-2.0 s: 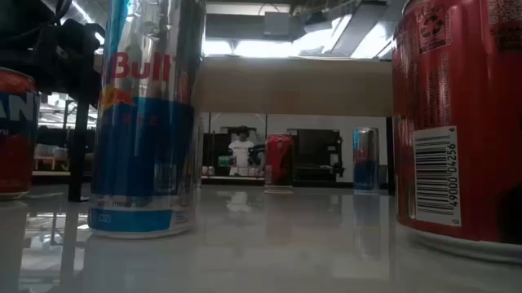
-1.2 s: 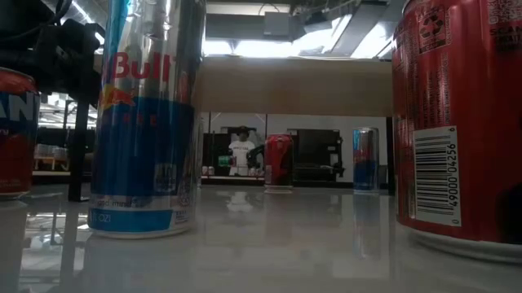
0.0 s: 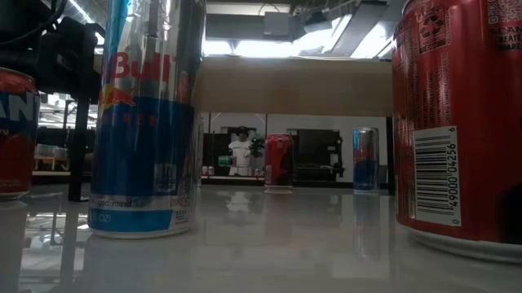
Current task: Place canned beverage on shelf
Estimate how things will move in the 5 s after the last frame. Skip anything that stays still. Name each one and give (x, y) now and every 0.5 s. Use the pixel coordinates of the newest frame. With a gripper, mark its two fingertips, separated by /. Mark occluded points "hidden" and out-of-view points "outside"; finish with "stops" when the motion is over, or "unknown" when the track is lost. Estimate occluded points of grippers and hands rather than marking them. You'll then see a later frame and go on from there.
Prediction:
robot's right gripper: (411, 88)/(409, 91) (431, 53)/(428, 57) outside outside/(413, 5) outside (397, 2)/(402, 16) (400, 57)/(413, 61) (402, 92)/(422, 93) (397, 108)/(418, 107) (404, 112)/(424, 109) (409, 135)/(428, 132)

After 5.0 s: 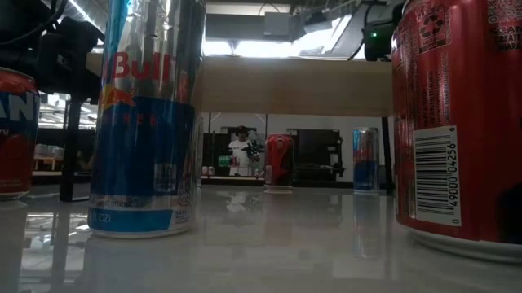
silver Diet Coke can: hidden hidden hidden hidden (383, 39) (378, 40) (363, 44) (358, 48) stops
robot's left gripper: (145, 89)/(145, 89) (145, 89)/(145, 89) (145, 89)/(145, 89) (146, 89)/(146, 89) (148, 77)/(148, 77) (144, 30)/(144, 30) outside outside outside outside (298, 15)/(302, 6)
robot's right gripper: (409, 135)/(428, 132) (407, 134)/(423, 133) (404, 115)/(418, 114) (396, 62)/(409, 66) (383, 17)/(398, 30) (373, 18)/(391, 33) (355, 29)/(373, 44) (348, 32)/(367, 48) stops

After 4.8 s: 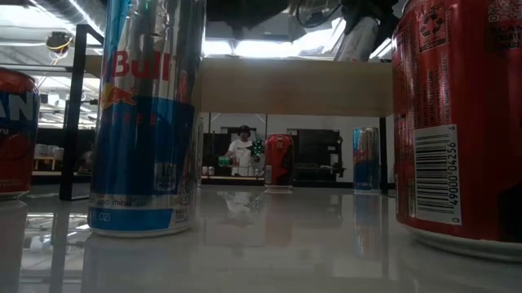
silver Diet Coke can: (356, 49) (355, 41) (351, 40) (352, 40) (353, 38) (357, 33) stops
robot's left gripper: (288, 7)/outside (307, 16)/(311, 7) (303, 23)/(309, 13) (308, 22)/(314, 11) (309, 42)/(314, 35) (308, 51)/(313, 44) stops
robot's right gripper: (348, 32)/(367, 47) (349, 23)/(369, 40) (346, 20)/(365, 37) (346, 21)/(364, 39) (348, 20)/(363, 39) (352, 13)/(365, 32) (355, 12)/(365, 31) (355, 12)/(365, 31) (358, 12)/(363, 31) (357, 8)/(363, 33) (358, 7)/(363, 33)

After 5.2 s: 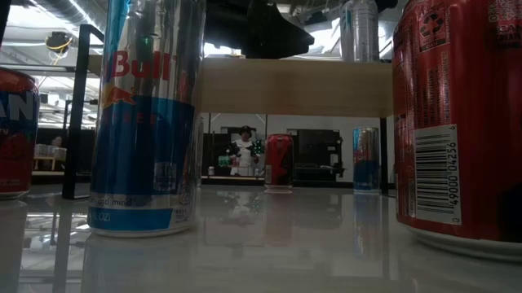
robot's left gripper: (308, 50)/(313, 43) (309, 48)/(314, 40) (309, 38)/(314, 30) (309, 26)/(315, 19) (305, 31)/(312, 24) (329, 53)/(336, 47) (332, 58)/(340, 53) (336, 53)/(344, 47) (342, 47)/(350, 40) (338, 47)/(347, 43) (332, 54)/(342, 51)
robot's right gripper: outside/(359, 24) outside outside (424, 7)/(414, 18) (398, 23)/(397, 26) (389, 29)/(389, 31) (375, 44)/(376, 45) (381, 48)/(382, 49) (385, 50)/(386, 51) (387, 51)/(388, 52) (397, 53)/(397, 55)

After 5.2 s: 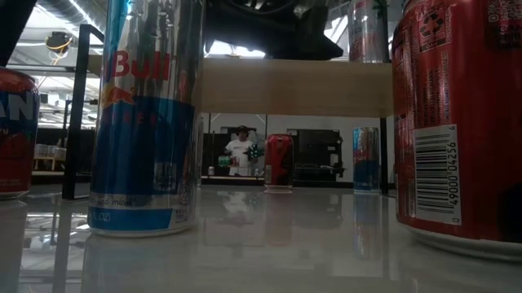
robot's left gripper: (330, 57)/(340, 54) (339, 52)/(347, 48) (340, 53)/(348, 49) (342, 50)/(351, 45) (342, 49)/(350, 45) (341, 47)/(349, 42) (340, 48)/(348, 44) (340, 49)/(348, 44) (340, 49)/(348, 45) (336, 53)/(344, 49) (331, 56)/(340, 54)
robot's right gripper: (393, 51)/(393, 53) (387, 50)/(387, 51) (385, 50)/(386, 51) (387, 51)/(388, 52) (384, 50)/(385, 50) (383, 49)/(384, 49) (380, 47)/(381, 47) (379, 47)/(381, 47) (377, 45)/(379, 45) (374, 52)/(376, 52) (375, 53)/(377, 52)

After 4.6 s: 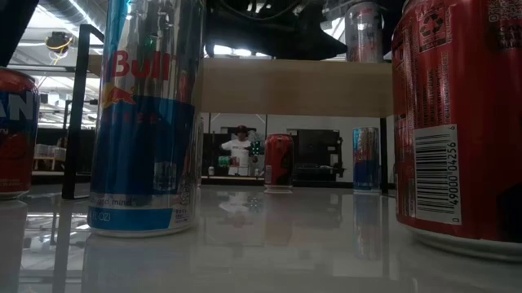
robot's left gripper: (336, 54)/(344, 50) (331, 57)/(339, 55) (315, 46)/(322, 42) (255, 40)/(259, 37) (227, 50)/(231, 48) stops
robot's right gripper: (374, 53)/(376, 52) (377, 52)/(379, 51) (386, 25)/(388, 25) (384, 26)/(386, 27) (386, 55)/(389, 55) (375, 69)/(386, 66) (351, 77)/(362, 82) (355, 89)/(360, 99) (357, 121)/(360, 129) stops

